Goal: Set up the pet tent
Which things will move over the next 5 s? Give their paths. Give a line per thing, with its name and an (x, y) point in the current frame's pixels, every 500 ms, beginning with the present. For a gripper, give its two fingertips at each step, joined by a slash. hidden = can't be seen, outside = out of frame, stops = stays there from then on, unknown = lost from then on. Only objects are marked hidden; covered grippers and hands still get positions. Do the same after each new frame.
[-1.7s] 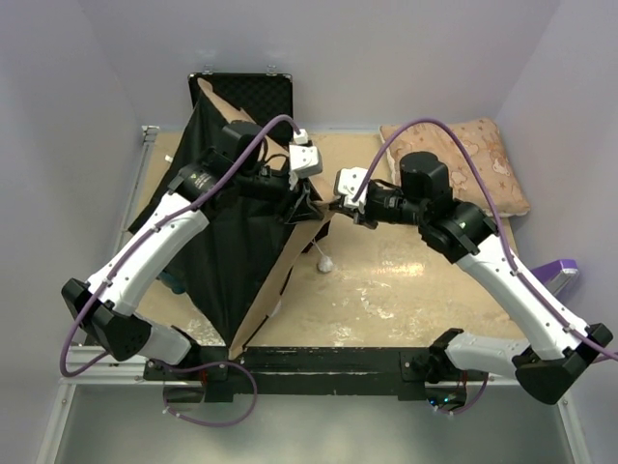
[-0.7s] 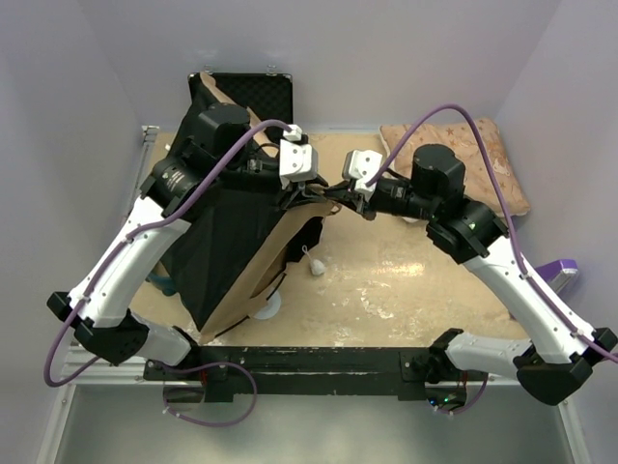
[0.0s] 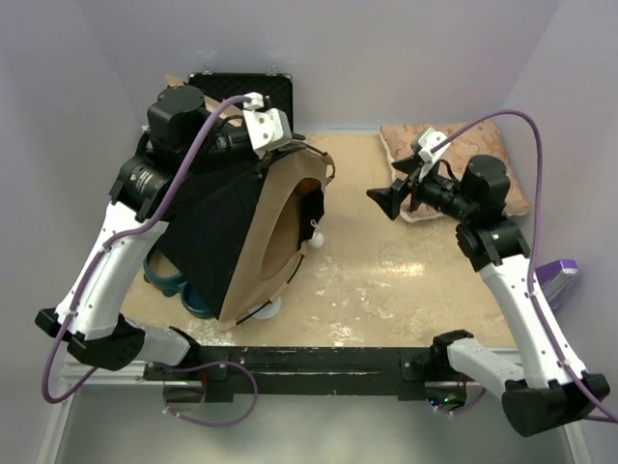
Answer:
tan fabric pet tent: (240, 205) (240, 202) (239, 200) (226, 194) (261, 134) (322, 126) (341, 146) (339, 155) (335, 159) (334, 158) (339, 153)
robot's left gripper: (305, 140)/(305, 141) (294, 130)/(294, 131) (294, 130)/(295, 131) (291, 128)/(291, 129) (200, 50)/(251, 111) (257, 178)/(274, 223) (262, 187)/(282, 225) (306, 132)/(323, 154) (317, 131)/(318, 131) (303, 117)/(303, 117) (297, 98)/(297, 98)
robot's right gripper: (366, 191)/(389, 164) (336, 212)/(351, 197) (315, 217)/(325, 211) (306, 221)/(306, 221) (342, 133)/(342, 133) (408, 84)/(409, 84) (407, 110)/(407, 110) (401, 124)/(401, 123) (395, 128)/(409, 117) (442, 87)/(476, 76) (428, 176)/(453, 168)

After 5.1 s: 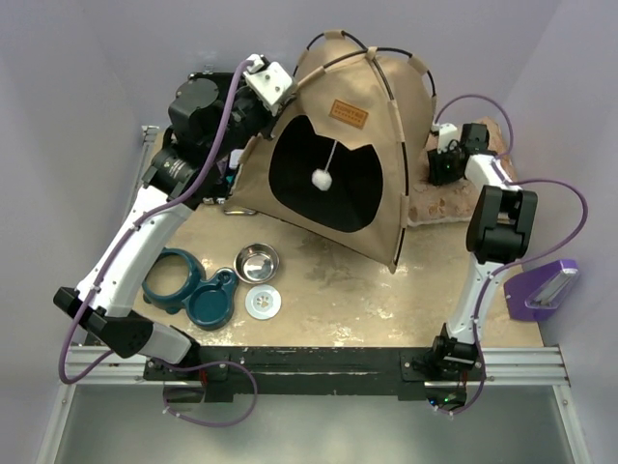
tan fabric pet tent: (340, 151) (343, 89) (338, 62) (344, 56) (362, 59) (374, 97) (373, 150) (373, 150) (373, 150) (372, 152) (369, 154)
peach and white cushion: (455, 172) (454, 185) (449, 188) (441, 191) (376, 237) (337, 272) (323, 281) (323, 287) (323, 287) (307, 286) (274, 285)
robot's left gripper: (293, 91)/(293, 91) (275, 46)/(276, 46) (275, 18)/(275, 18) (275, 18)/(276, 18) (288, 12)/(288, 12) (331, 68)/(331, 68) (338, 107)/(359, 129) (238, 106)/(271, 134) (230, 148)/(257, 165) (228, 145)/(255, 160) (218, 124)/(245, 137)
robot's right gripper: (431, 181)/(438, 179) (410, 213)/(410, 213) (403, 190)/(432, 174) (418, 208)/(419, 207) (361, 272)/(361, 271) (339, 312)/(339, 311) (327, 319)/(323, 293) (352, 290)/(346, 248) (387, 319)/(358, 296) (353, 301)/(352, 300) (338, 262)/(338, 261)

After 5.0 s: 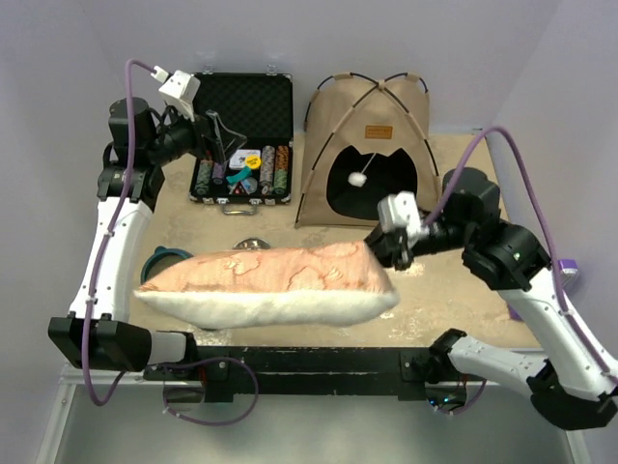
peach and white cushion: (270, 285) (317, 235) (333, 221) (336, 219) (339, 217) (338, 217) (343, 217) (351, 246) (357, 232) (375, 207) (368, 205)
robot's left gripper: (217, 124)/(244, 137) (221, 171)/(243, 175) (239, 202)/(259, 210) (254, 216)/(274, 227) (266, 216)/(284, 228) (274, 215)/(290, 226) (304, 221)/(304, 221) (345, 249)/(345, 249) (342, 239)/(342, 239) (349, 212)/(349, 212) (334, 193)/(341, 197)
robot's right gripper: (341, 255)/(341, 254) (356, 245)/(356, 245) (384, 224)/(406, 221) (410, 225)/(438, 225) (398, 253)/(424, 250) (371, 253)/(392, 250) (377, 235)/(377, 234) (370, 267)/(370, 267) (368, 233)/(368, 233) (382, 197)/(387, 197) (377, 198)/(407, 193)

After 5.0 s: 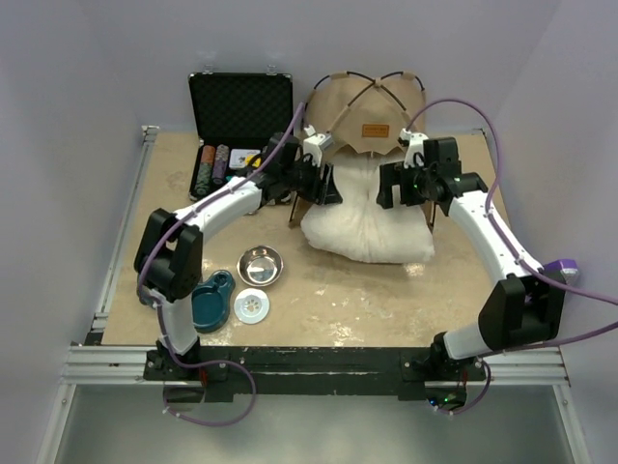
peach and white cushion: (367, 205) (367, 203) (368, 202) (368, 193) (368, 184) stops
teal double bowl holder: (186, 289) (186, 289) (186, 289) (186, 289) (186, 289) (186, 289) (186, 289) (186, 289) (186, 289) (186, 289) (187, 264)
robot's left gripper: (330, 193)/(342, 200) (297, 198)/(317, 212) (300, 224)/(316, 237) (333, 206)/(333, 206) (341, 186)/(341, 186) (332, 183)/(339, 191) (341, 169)/(356, 194) (283, 144)/(305, 168) (163, 199)/(192, 212) (166, 281)/(189, 293) (186, 266)/(188, 266)
robot's right gripper: (380, 201)/(411, 194) (412, 216)/(440, 197) (414, 259)/(435, 240) (410, 209)/(410, 209) (402, 179)/(402, 179) (397, 194)/(412, 185) (390, 179)/(412, 164) (347, 193)/(362, 176) (349, 196)/(365, 176) (341, 217)/(354, 195) (338, 216)/(351, 194)

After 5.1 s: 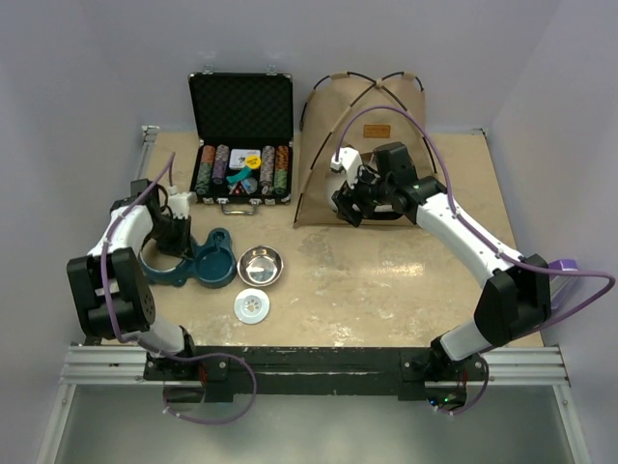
teal double bowl holder: (187, 260) (215, 252) stops
steel bowl: (260, 266) (282, 269) (285, 270) (289, 272) (231, 236) (189, 238) (193, 245) (194, 246) (194, 246) (194, 246) hidden
robot's left gripper: (190, 258)/(191, 258) (209, 245)/(223, 244) (264, 231)/(276, 246) (285, 253)/(286, 254) (228, 216)/(228, 216) (173, 224)/(173, 224) (171, 224)/(181, 229) (210, 227)/(221, 258) (268, 284)/(252, 307) (268, 289)/(254, 300) (262, 300)/(252, 306)
robot's right gripper: (338, 216)/(351, 194) (339, 214)/(352, 193) (342, 216)/(356, 194) (356, 208)/(374, 187) (357, 210)/(375, 188) (356, 214)/(372, 192) (356, 215)/(373, 193) (357, 217)/(374, 194) (358, 220)/(374, 198) stops

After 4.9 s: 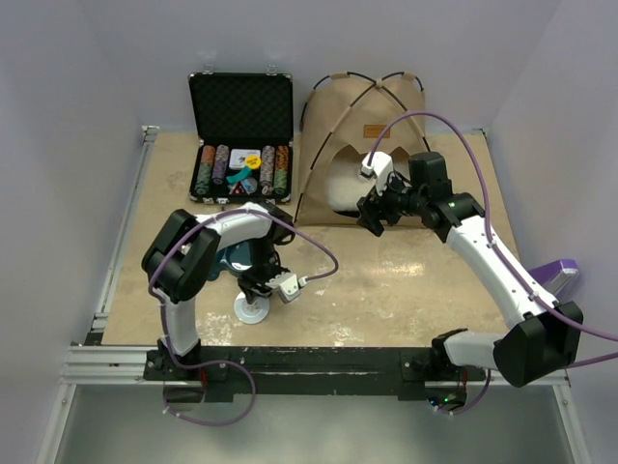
white paw-print disc: (251, 305) (249, 304) (255, 288) (254, 270) (241, 250) (245, 253) (246, 261) stops
robot's left gripper: (265, 296)/(252, 304) (258, 305)/(257, 306) (261, 302)/(261, 302) (245, 240)/(245, 240) (242, 238)/(242, 238) (247, 241)/(247, 241) (241, 238)/(243, 248) (239, 222)/(242, 231) (242, 258)/(244, 269) (242, 233)/(249, 254) (208, 189)/(233, 214)
robot's right gripper: (358, 222)/(374, 199) (358, 222)/(374, 199) (360, 224)/(375, 201) (361, 225)/(376, 201) (360, 224)/(374, 201) (359, 225)/(374, 201) (359, 224)/(374, 201) (359, 224)/(374, 201) (359, 224)/(374, 200) (362, 221)/(380, 195) (378, 198)/(410, 172)

